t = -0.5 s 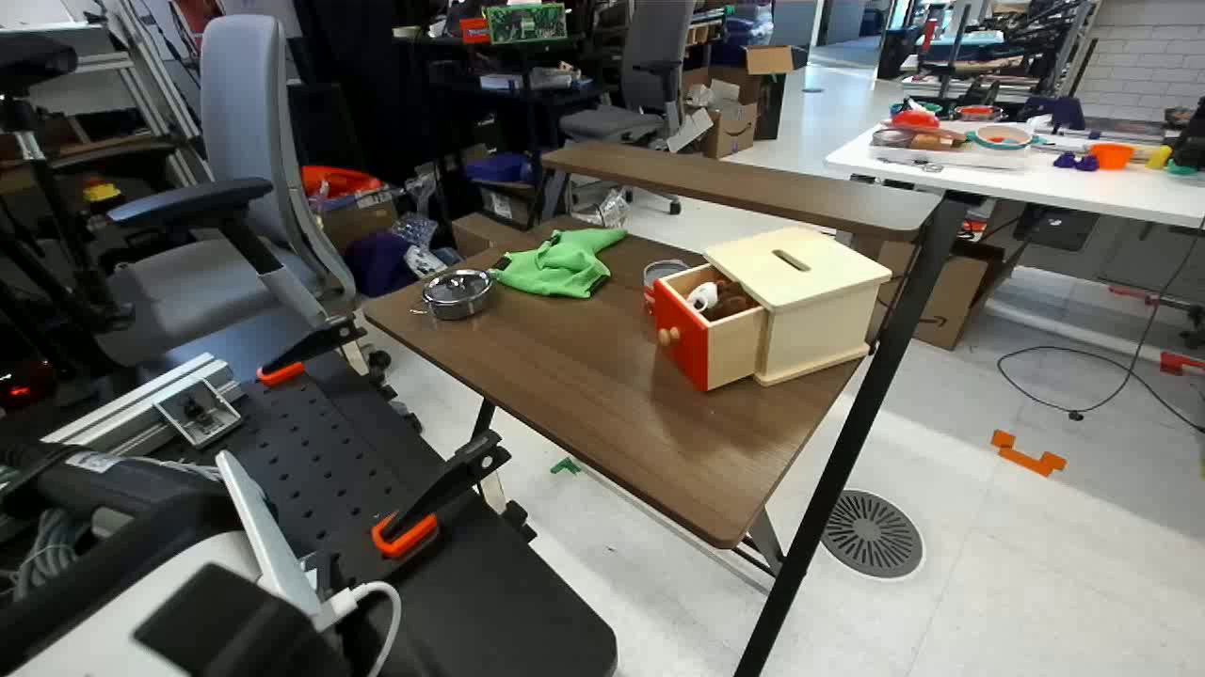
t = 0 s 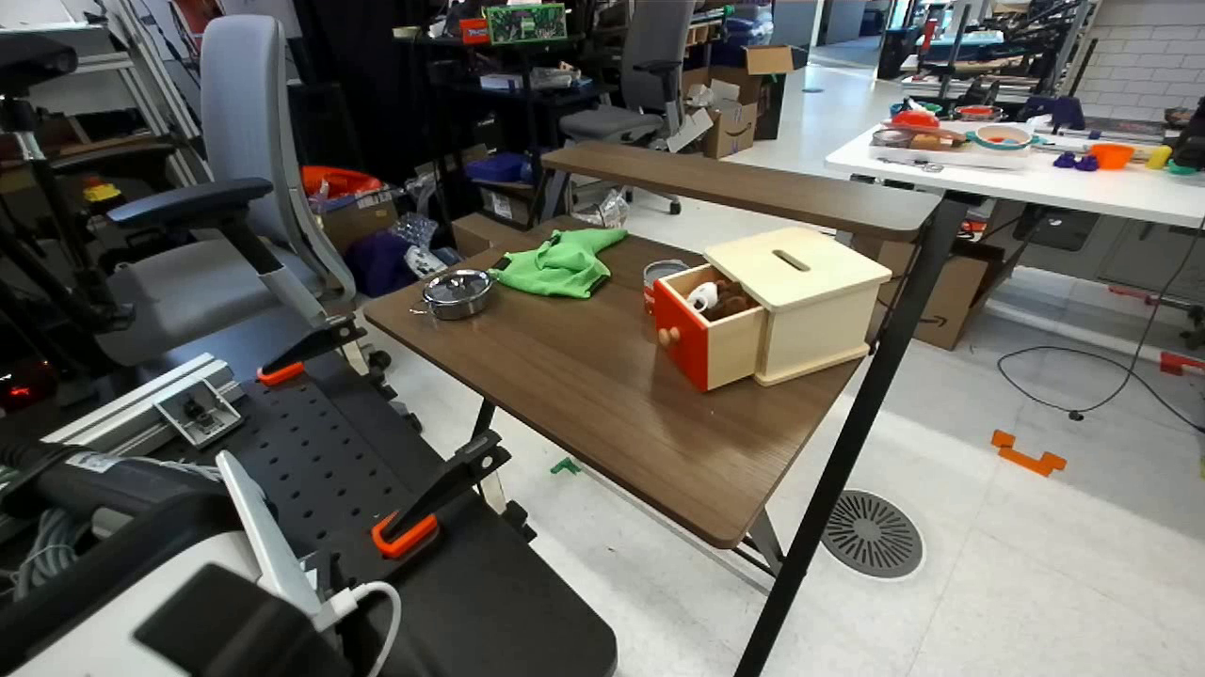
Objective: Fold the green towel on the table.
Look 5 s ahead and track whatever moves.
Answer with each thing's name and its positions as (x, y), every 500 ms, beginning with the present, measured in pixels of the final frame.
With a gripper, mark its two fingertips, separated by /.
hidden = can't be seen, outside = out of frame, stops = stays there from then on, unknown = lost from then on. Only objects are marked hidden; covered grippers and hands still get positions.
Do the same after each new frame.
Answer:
gripper: outside outside outside (419, 77)/(403, 90) (505, 166)/(482, 152) (562, 221)/(539, 198) (588, 273)/(568, 248) (598, 310)/(578, 288) (593, 310)/(573, 289) (601, 309)/(591, 300) (606, 310)/(604, 308)

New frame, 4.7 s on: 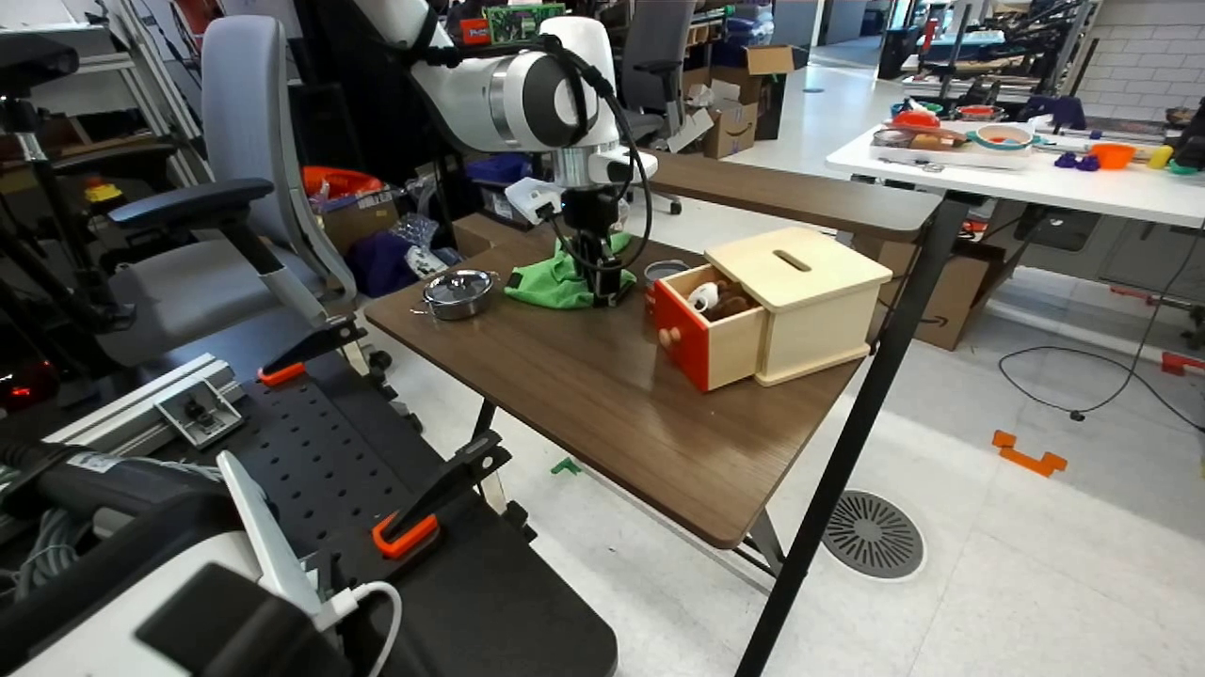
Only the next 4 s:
green towel: (570, 278) (562, 274) (554, 269) (545, 265) (537, 262) (548, 273) (555, 284) stops
gripper: (603, 308)/(600, 305) (610, 316)/(607, 313) (580, 293)/(578, 291) (538, 222)/(535, 220) (531, 195)/(529, 193) (559, 225)/(557, 223) (570, 257)/(569, 255) (575, 265)/(574, 263) (585, 260)/(575, 250)

